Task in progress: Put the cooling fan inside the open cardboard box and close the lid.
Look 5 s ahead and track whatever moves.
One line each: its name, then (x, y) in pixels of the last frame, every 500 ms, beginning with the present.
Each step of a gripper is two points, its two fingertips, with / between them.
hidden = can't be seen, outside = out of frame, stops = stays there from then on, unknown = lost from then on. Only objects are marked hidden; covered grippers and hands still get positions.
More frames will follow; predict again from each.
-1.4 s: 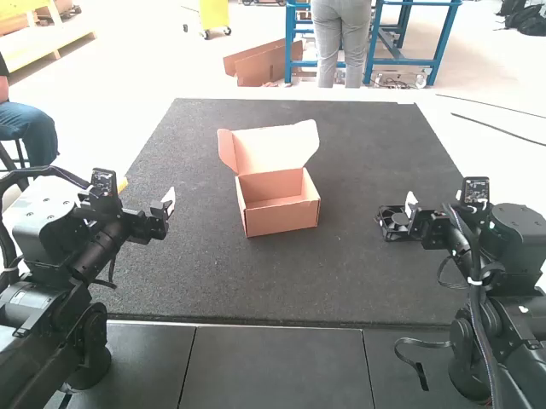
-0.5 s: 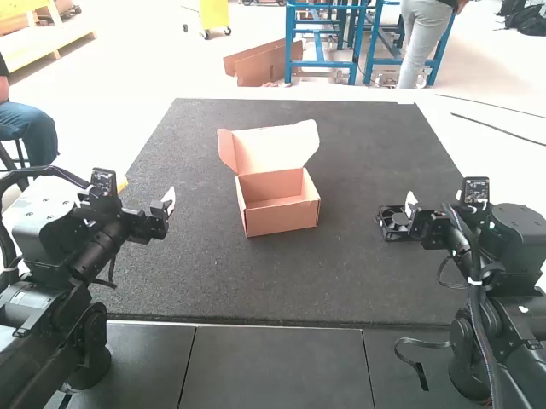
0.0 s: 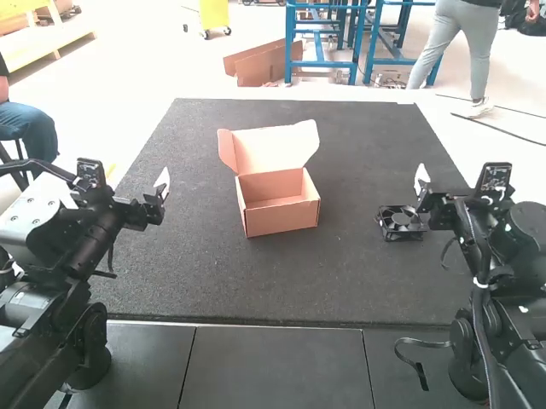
black cooling fan: (401, 222) (401, 222) (401, 222) (401, 222) (401, 222) (401, 222) (402, 223) (408, 218) (409, 189) (374, 143) (320, 144)
robot's left gripper: (116, 167)/(164, 173) (110, 124)/(160, 129) (116, 108)/(164, 110) (121, 136)/(168, 139) (125, 140)/(171, 143) (126, 140)/(171, 143) (126, 140)/(171, 142) (125, 134)/(170, 136) (124, 138)/(170, 140) (124, 142)/(170, 144) (125, 150)/(170, 152)
robot's right gripper: (422, 171)/(472, 169) (430, 134)/(480, 135) (411, 123)/(455, 128) (427, 183)/(470, 187) (420, 213)/(458, 214) (415, 216)/(451, 217) (416, 220)/(452, 220) (427, 225)/(428, 225) (424, 226)/(424, 226) (409, 137)/(409, 137) (330, 147)/(330, 147)

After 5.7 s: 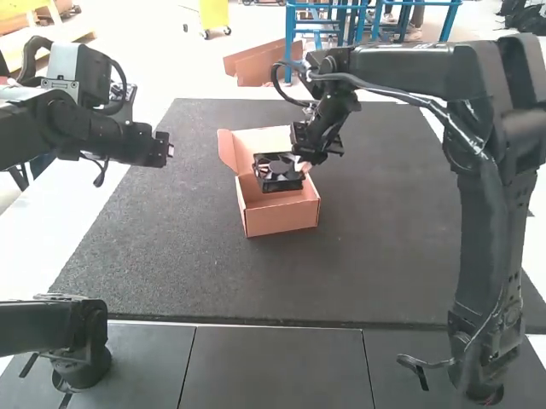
black cooling fan: (278, 171) (277, 189) (277, 206) stops
robot's left gripper: (123, 149)/(169, 151) (123, 149)/(169, 151) (124, 143)/(169, 145) (139, 145)/(181, 147) (159, 141)/(196, 141) (180, 142)/(216, 140) (195, 141)/(230, 138) stops
robot's right gripper: (299, 170)/(299, 170) (296, 187)/(296, 187) (275, 150)/(306, 156) (317, 104)/(348, 111) (306, 107)/(336, 111) (297, 131)/(325, 130) (302, 129)/(327, 126) (299, 119)/(318, 115) (300, 119)/(309, 117) (303, 123)/(308, 122) (306, 125)/(306, 125)

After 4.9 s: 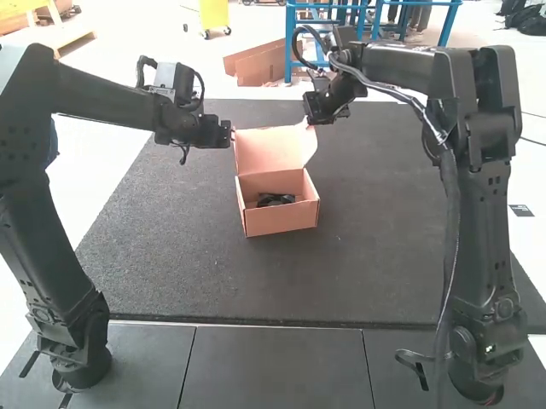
cardboard box with hinged lid: (276, 180) (276, 179) (276, 179) (276, 179) (276, 179) (276, 183) (276, 188) (276, 192) (277, 195) (277, 198) (277, 202)
robot's left gripper: (195, 139)/(230, 137) (195, 137)/(230, 135) (202, 143)/(237, 142) (201, 148)/(236, 147) (205, 146)/(240, 147) (205, 155)/(241, 156) (197, 166)/(234, 170) (167, 143)/(205, 148) (207, 127)/(243, 134) (233, 140)/(268, 148) (234, 183)/(267, 194)
robot's right gripper: (306, 124)/(306, 124) (310, 132)/(310, 132) (308, 136)/(308, 136) (300, 145)/(300, 145) (306, 159)/(306, 159) (310, 171)/(310, 171) (311, 193)/(311, 193) (290, 179)/(321, 179) (296, 155)/(328, 159) (337, 112)/(371, 114) (355, 115)/(390, 121)

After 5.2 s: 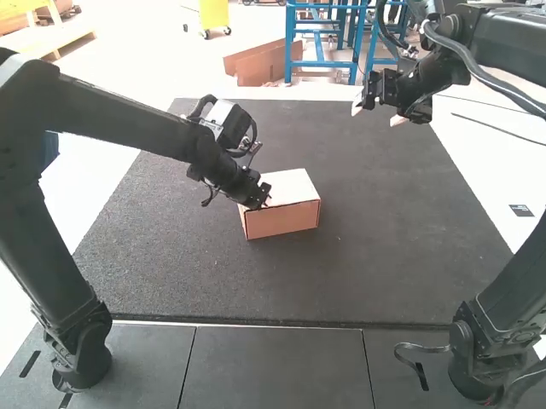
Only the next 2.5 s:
robot's left gripper: (233, 189)/(266, 202) (232, 179)/(266, 192) (198, 55)/(243, 58) (149, 102)/(196, 104) (132, 157)/(179, 162) (141, 187)/(185, 193)
robot's right gripper: (355, 112)/(391, 119) (356, 112)/(392, 121) (377, 114)/(414, 113) (393, 137)/(435, 136) (414, 163)/(460, 161) (415, 196)/(460, 195)

